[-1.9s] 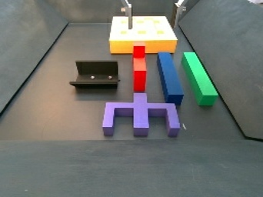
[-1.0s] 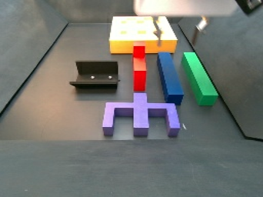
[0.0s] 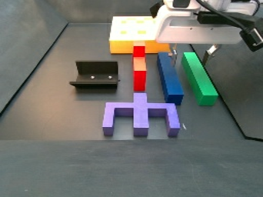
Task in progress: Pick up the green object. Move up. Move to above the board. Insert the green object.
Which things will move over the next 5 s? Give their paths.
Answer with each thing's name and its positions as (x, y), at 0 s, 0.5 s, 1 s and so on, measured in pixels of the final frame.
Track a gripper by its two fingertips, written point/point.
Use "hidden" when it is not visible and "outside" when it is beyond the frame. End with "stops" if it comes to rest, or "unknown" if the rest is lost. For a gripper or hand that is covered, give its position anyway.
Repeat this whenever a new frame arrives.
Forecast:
green rectangular block: (199, 77) (199, 77) (199, 77) (199, 77) (197, 78) (198, 78) (199, 79) (203, 71) (221, 33) hidden hidden
gripper: (173, 64)/(203, 64) (177, 66)/(206, 67) (180, 69)/(208, 69) (182, 73)/(210, 73) (189, 73)/(202, 73) (189, 73)/(201, 73) (190, 74)/(203, 74) (192, 69)/(205, 69) (207, 30)/(223, 30) outside outside

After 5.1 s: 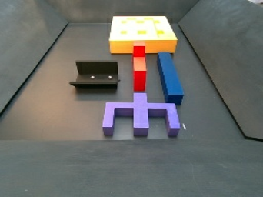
green rectangular block: hidden hidden hidden hidden hidden (143, 7) (145, 11) (148, 15) (150, 18) (151, 20) (152, 21)
gripper: outside outside outside outside outside (136, 1)/(147, 1) (139, 9)/(150, 8) (142, 12)/(152, 11) (143, 15)/(153, 14) (144, 17)/(153, 17) (146, 17)/(156, 17)

